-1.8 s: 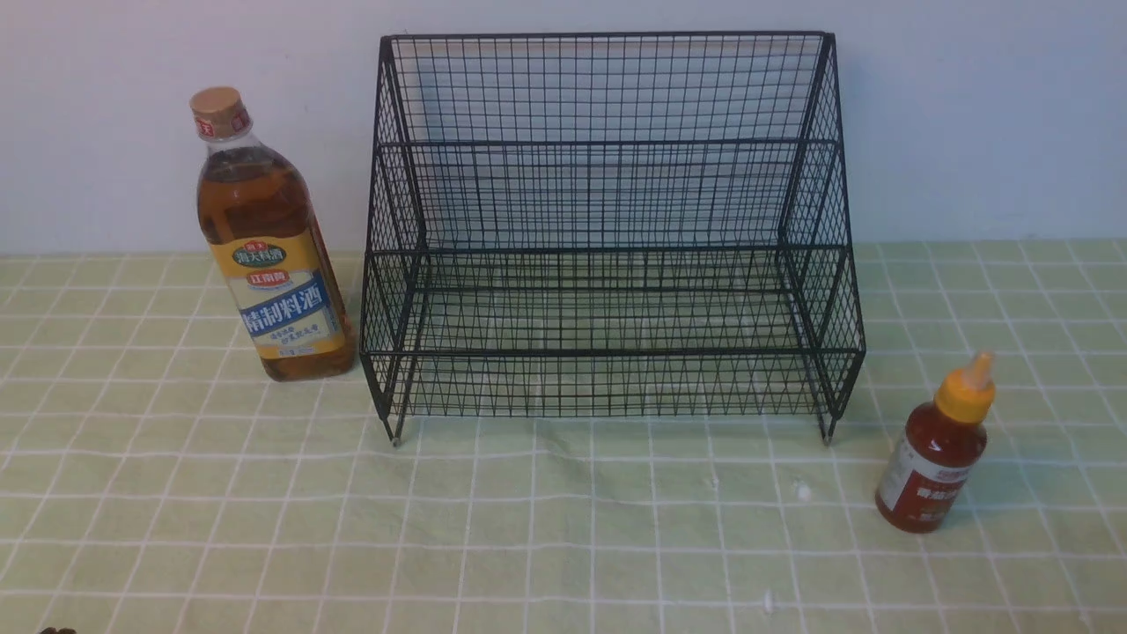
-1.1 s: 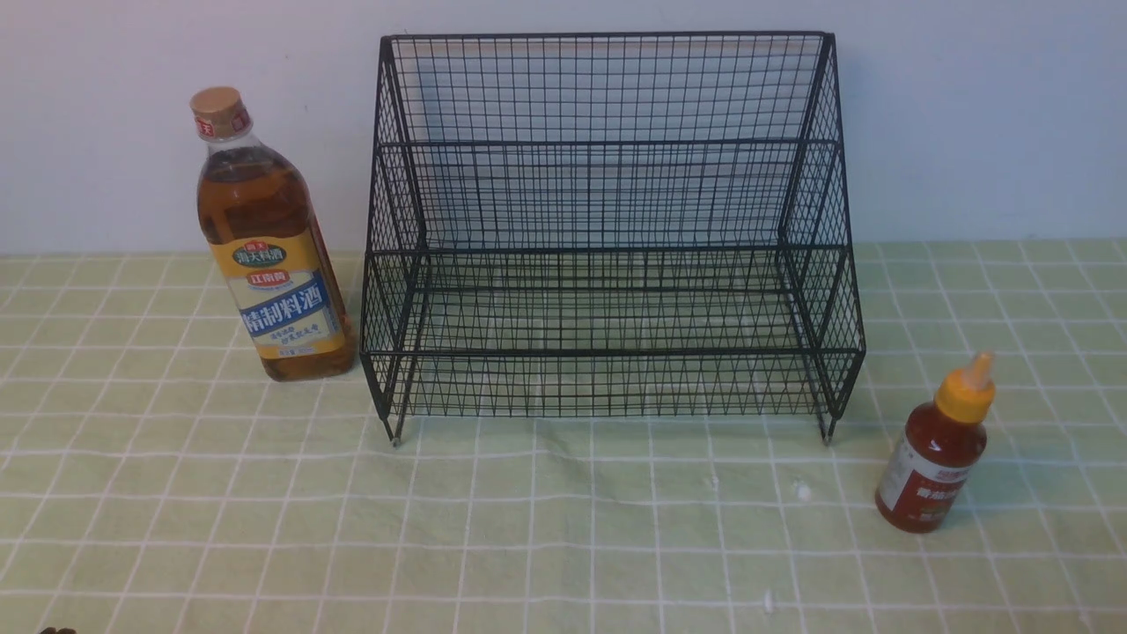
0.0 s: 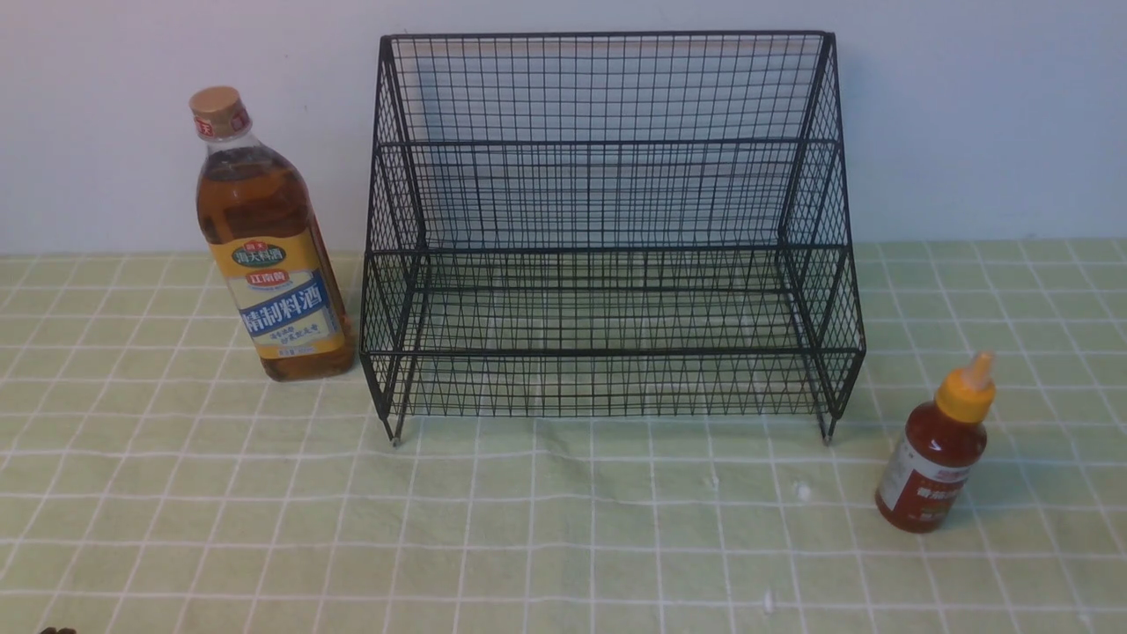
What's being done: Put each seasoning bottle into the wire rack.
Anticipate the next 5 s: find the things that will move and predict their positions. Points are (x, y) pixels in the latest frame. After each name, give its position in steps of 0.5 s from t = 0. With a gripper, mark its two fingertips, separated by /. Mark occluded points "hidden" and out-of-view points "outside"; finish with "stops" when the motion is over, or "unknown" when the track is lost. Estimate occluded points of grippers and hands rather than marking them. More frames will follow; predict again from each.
red sauce bottle with yellow cap: (935, 453) (935, 453) (935, 453) (935, 453) (980, 362) (941, 189) (823, 190) (762, 279) (748, 321) stops
robot's right gripper: outside outside (1029, 314)/(1070, 317) (931, 391)/(1016, 381) (966, 386)/(1011, 377) (1052, 24)/(1112, 15) (788, 157)/(831, 142) (745, 247)/(783, 233) (730, 263)/(785, 244) outside outside

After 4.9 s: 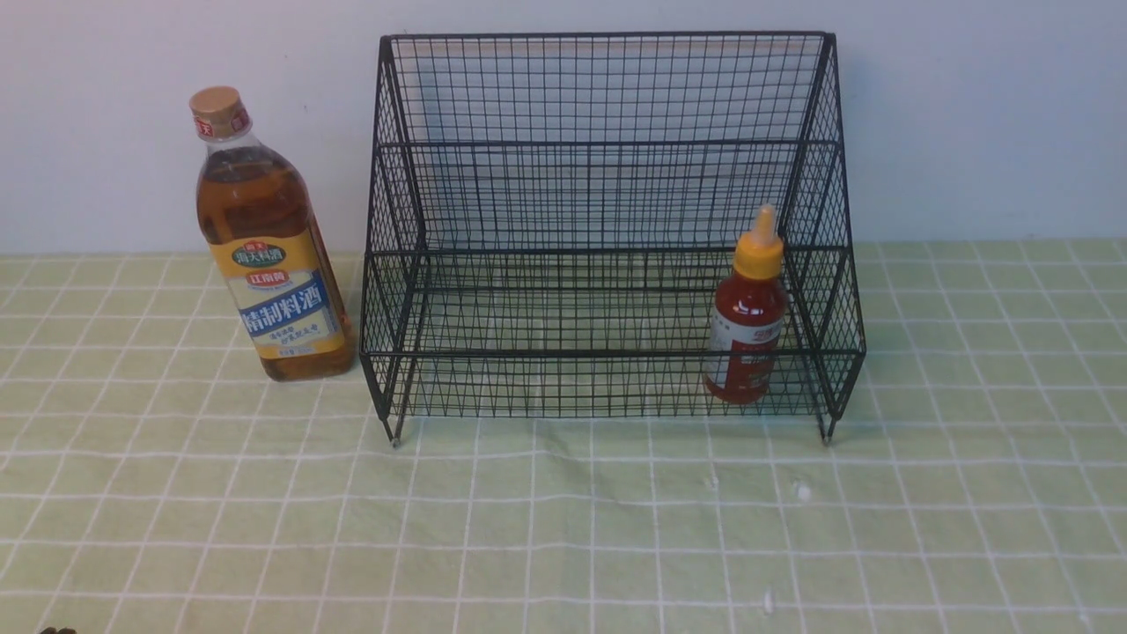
robot's left gripper: outside outside outside outside outside outside (30, 583)/(30, 583) outside outside/(93, 145) (113, 76)/(215, 76) (184, 74)/(269, 72)

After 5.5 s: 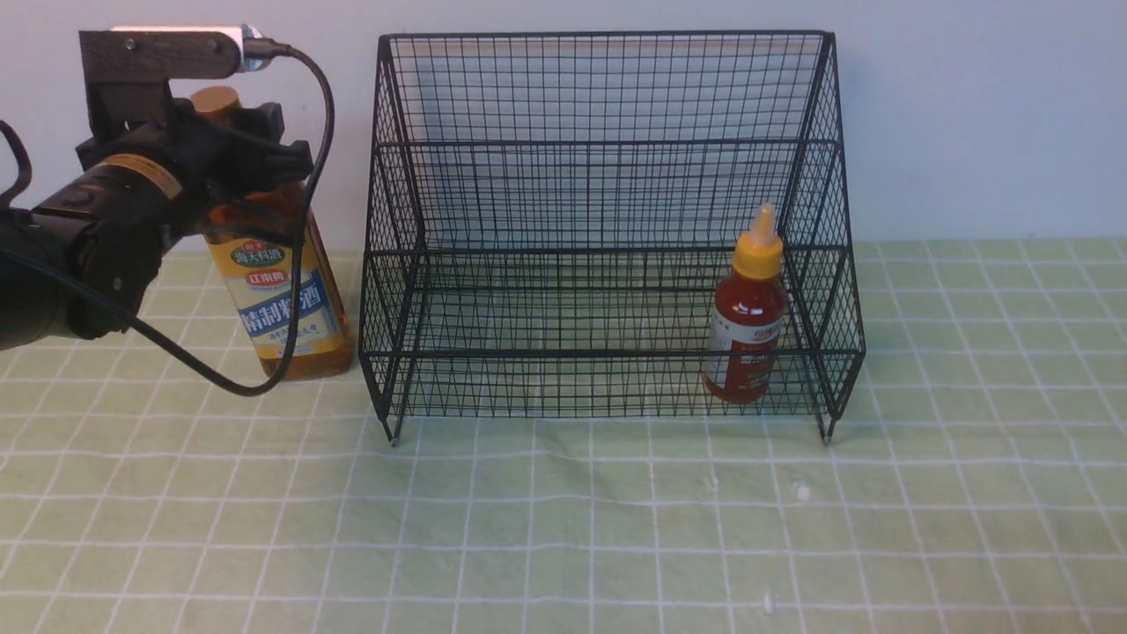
tall amber cooking wine bottle: (269, 247) (306, 172) (342, 98) (379, 54) (419, 133) (446, 186) (457, 196) (470, 197) (482, 197) stops
robot's left gripper: (227, 117)/(279, 117) outside outside outside outside (432, 42)/(473, 41) (428, 34)/(477, 33) outside outside (271, 152)/(271, 152) (105, 315)/(105, 315)

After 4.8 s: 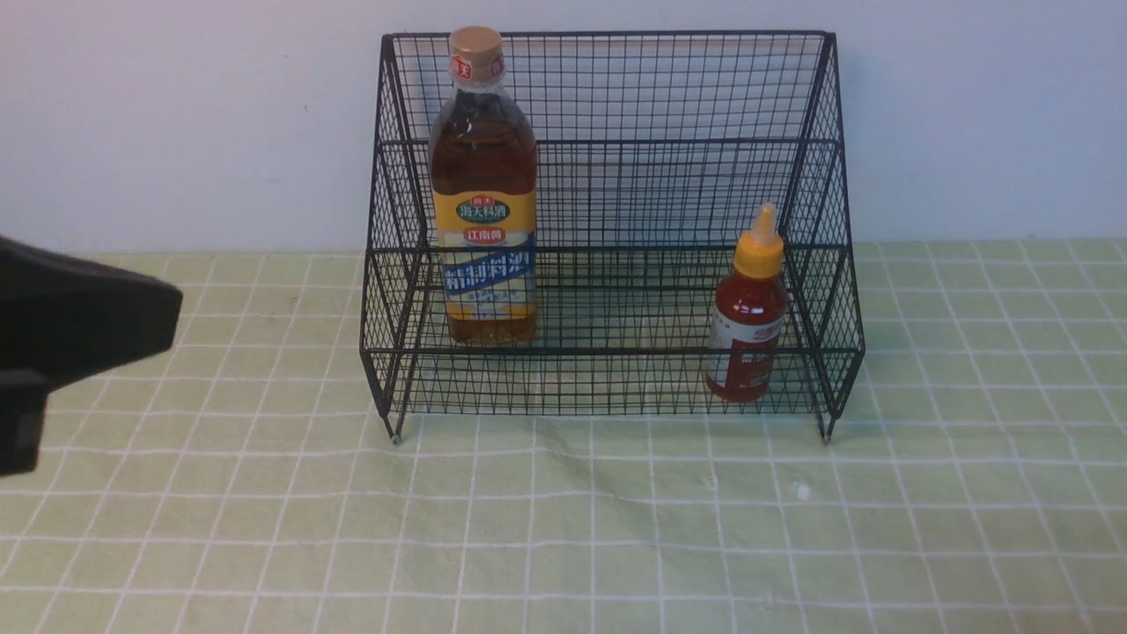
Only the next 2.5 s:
robot's left gripper: (174, 301)/(174, 301) outside outside outside stops

